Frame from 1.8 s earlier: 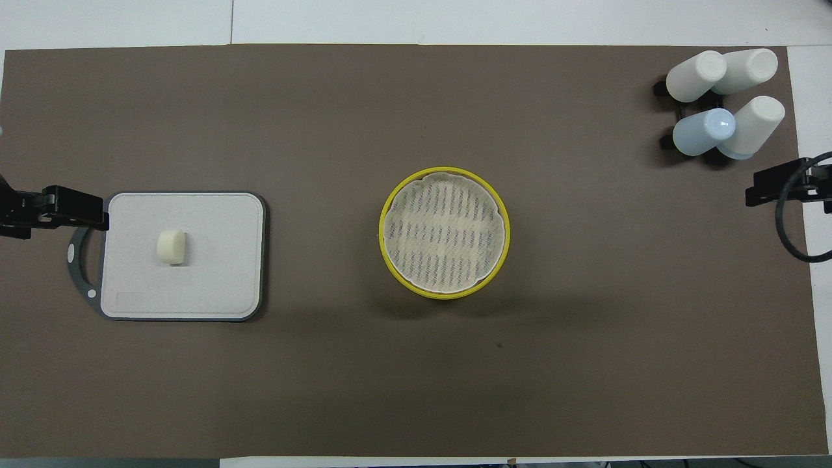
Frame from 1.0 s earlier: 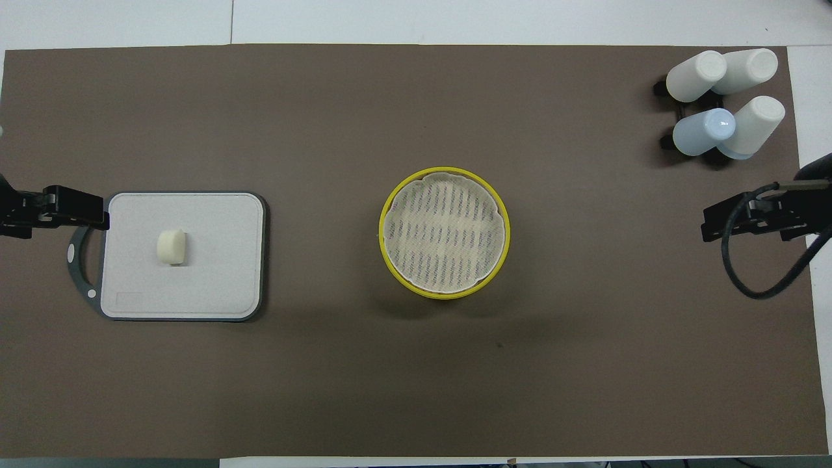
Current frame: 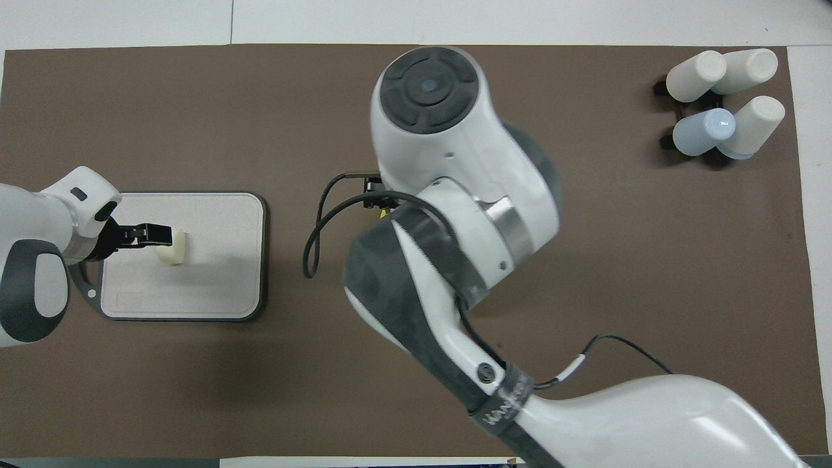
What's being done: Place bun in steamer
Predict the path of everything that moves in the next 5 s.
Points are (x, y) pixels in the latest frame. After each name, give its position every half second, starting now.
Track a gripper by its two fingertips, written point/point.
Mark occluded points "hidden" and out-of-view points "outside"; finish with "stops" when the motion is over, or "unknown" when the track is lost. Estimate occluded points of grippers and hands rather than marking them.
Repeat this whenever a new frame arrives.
small white bun: (172, 247) (172, 247) (172, 247) (170, 246) (148, 218) (127, 218) (148, 217) (279, 216) hidden hidden hidden
yellow-rimmed woven steamer lid: (445, 233) (445, 233) (445, 233) (445, 233) (445, 232) (447, 231) (469, 224) (585, 184) (640, 185) (677, 186) (671, 185)
robot's left gripper: (172, 239)/(122, 245) (190, 240)/(144, 245) (182, 243)/(162, 245) (171, 236)/(163, 236) (155, 210)/(145, 211) (131, 212)/(119, 214) (146, 209)/(134, 211) (320, 211)/(309, 215) (412, 237)/(402, 242) (434, 251)/(422, 256) (434, 232)/(391, 254)
robot's right gripper: (435, 213)/(377, 212) (393, 223)/(340, 222) (403, 237)/(353, 237) (396, 242)/(367, 242) (397, 243)/(370, 243) (385, 239)/(380, 239) (396, 227)/(391, 227) (532, 188)/(526, 189) (590, 207)/(584, 208) (605, 205)/(600, 207) (605, 206)/(599, 208)

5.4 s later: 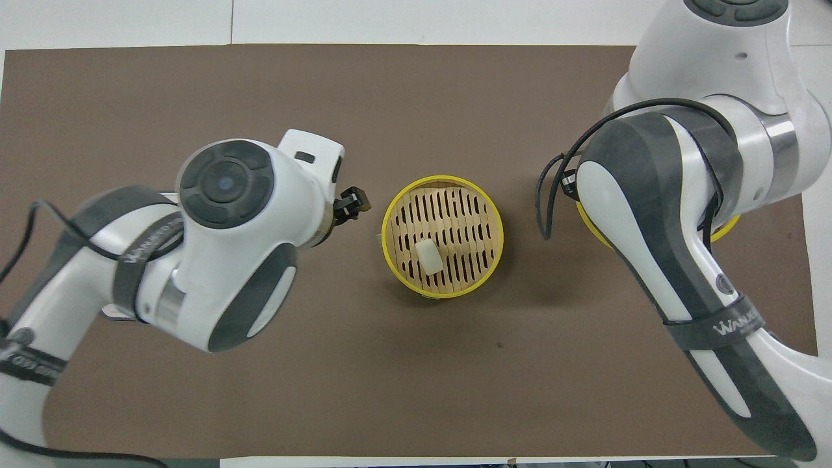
yellow-rimmed woven steamer lid: (658, 182) (469, 221) (447, 223) (439, 226) (443, 229) stops
robot's left gripper: (351, 212)/(300, 238) (205, 212)/(141, 230) (150, 212)/(80, 227) (113, 202)/(39, 219) (112, 210)/(40, 222) (115, 208)/(44, 220) (118, 204)/(48, 216) stops
robot's right gripper: (591, 201)/(585, 202) (441, 233)/(435, 233) (377, 222)/(372, 222) (381, 233)/(376, 233) (383, 236)/(378, 236) (384, 239)/(379, 240) (392, 249)/(378, 249) (436, 212)/(385, 209) (561, 171)/(501, 165) (726, 201)/(656, 197) (739, 240)/(668, 238)

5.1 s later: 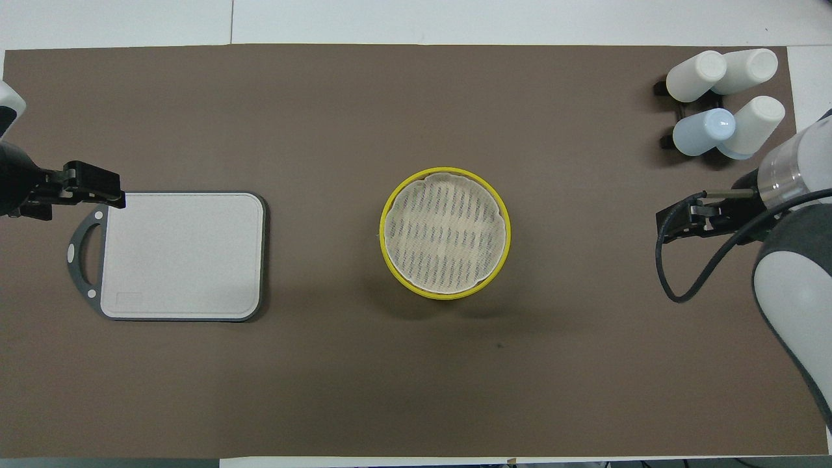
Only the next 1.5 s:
robot's right gripper: (735, 237)/(664, 236) (739, 209)/(671, 214) (757, 200)/(688, 202) (771, 197)/(701, 197)

